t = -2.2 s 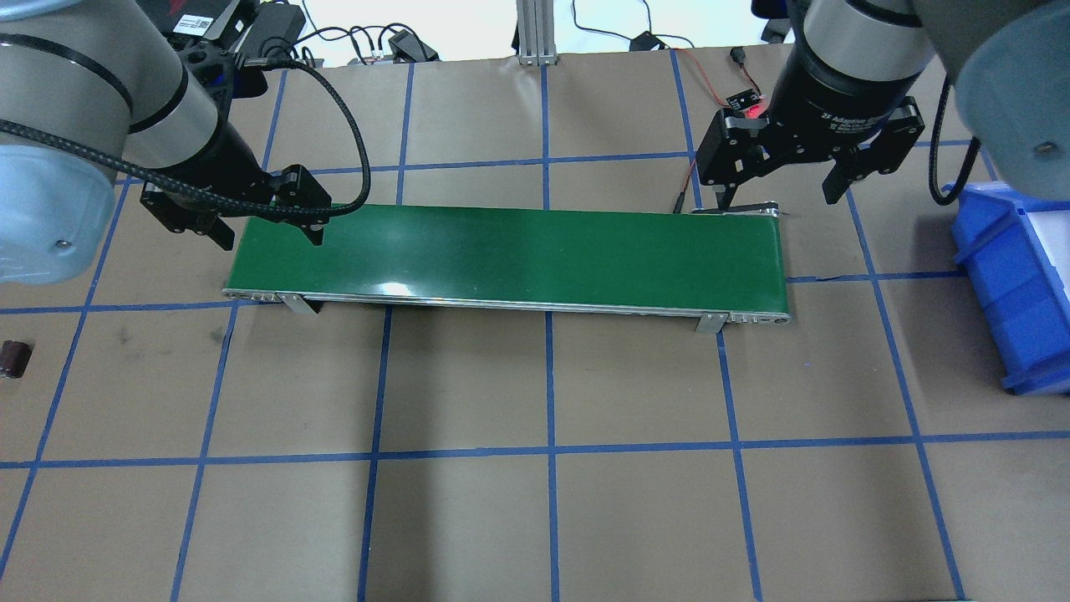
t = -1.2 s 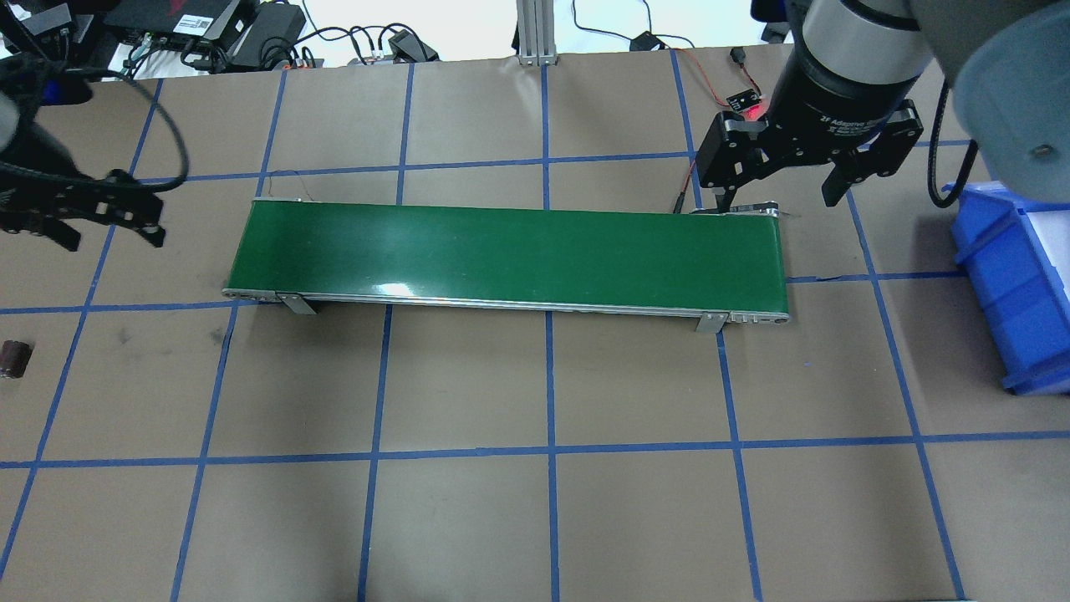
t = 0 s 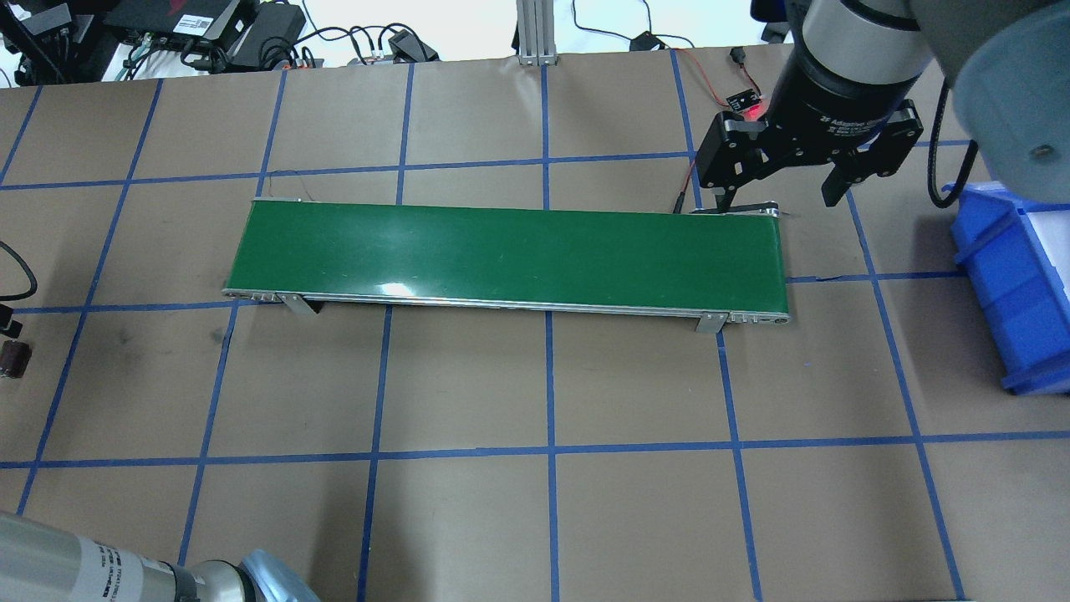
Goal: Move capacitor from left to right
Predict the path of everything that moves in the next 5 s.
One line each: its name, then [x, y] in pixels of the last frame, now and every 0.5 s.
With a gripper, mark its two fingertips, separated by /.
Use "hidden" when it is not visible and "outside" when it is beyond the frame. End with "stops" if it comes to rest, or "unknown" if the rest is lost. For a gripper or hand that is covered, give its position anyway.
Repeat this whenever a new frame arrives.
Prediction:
dark cylindrical capacitor: [13, 358] [13, 358] [13, 358] [13, 358] hidden [137, 212] [176, 208] [227, 214] [265, 230] [285, 233] [305, 237]
robot's left gripper: outside/[17, 332] outside/[33, 352] outside/[44, 362] [5, 363]/[25, 363] outside [100, 227]/[122, 231] [171, 205]/[193, 208] [240, 211]/[260, 211] [259, 231]/[279, 230] [249, 233]/[286, 231] [225, 209]/[287, 205]

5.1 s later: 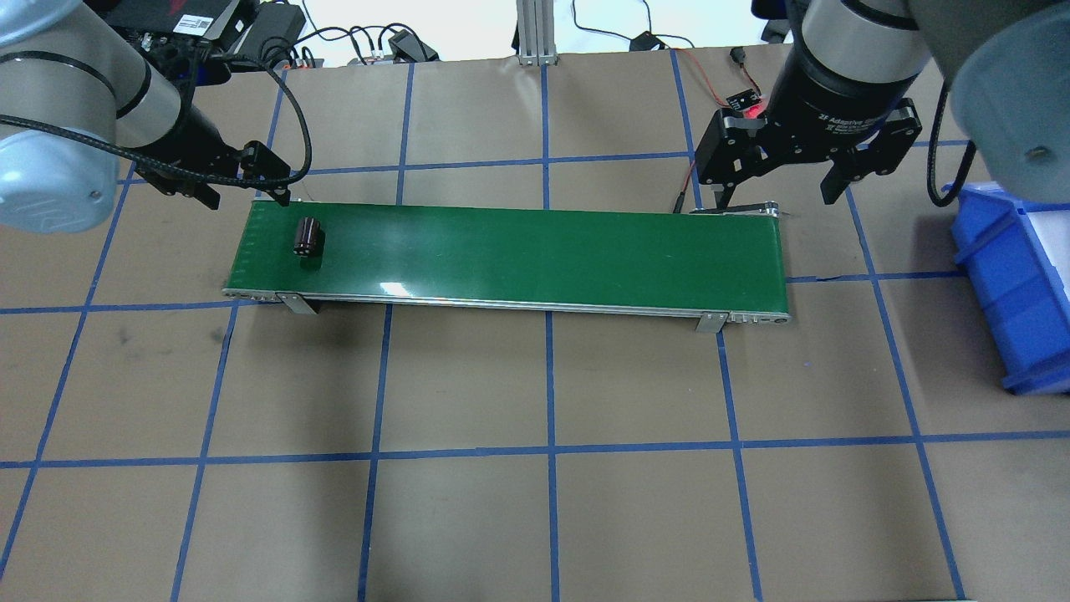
dark cylindrical capacitor: [308, 237] [333, 239] [361, 240] [384, 241] [416, 242] [452, 243] [473, 244] [496, 245] [535, 246] [563, 247] [591, 248]
robot's left gripper: [222, 204]/[286, 200] [200, 193]/[272, 190] [198, 195]/[271, 192] [199, 206]/[275, 204] [224, 216]/[302, 226] [245, 216]/[322, 229] [259, 214]/[334, 224] stops
robot's right gripper: [724, 200]/[822, 195] [707, 215]/[795, 212] [692, 209]/[771, 206] [684, 232]/[758, 230] [683, 234]/[756, 231] [677, 231]/[749, 230] [672, 230]/[741, 229] [663, 236]/[729, 234] [660, 253]/[725, 251] [655, 253]/[718, 250] [642, 251]/[704, 251]

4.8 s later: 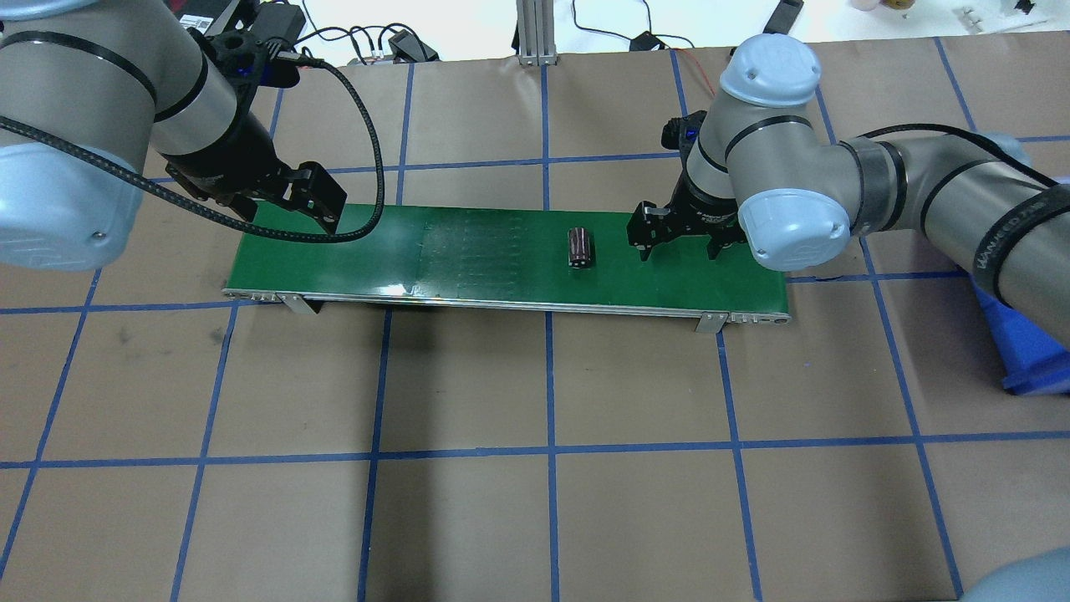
dark cylindrical capacitor: [578, 247] [611, 249] [638, 251] [664, 255] [707, 235] [816, 176] [974, 176] [1063, 220] [1066, 268] stops
robot's right gripper: [648, 252]/[710, 251] [636, 249]/[697, 250] [635, 250]/[695, 252] [648, 257]/[696, 256] [683, 253]/[705, 252] [783, 181]/[808, 178] [978, 176]/[1002, 168] outside outside outside [930, 198]/[1016, 195]

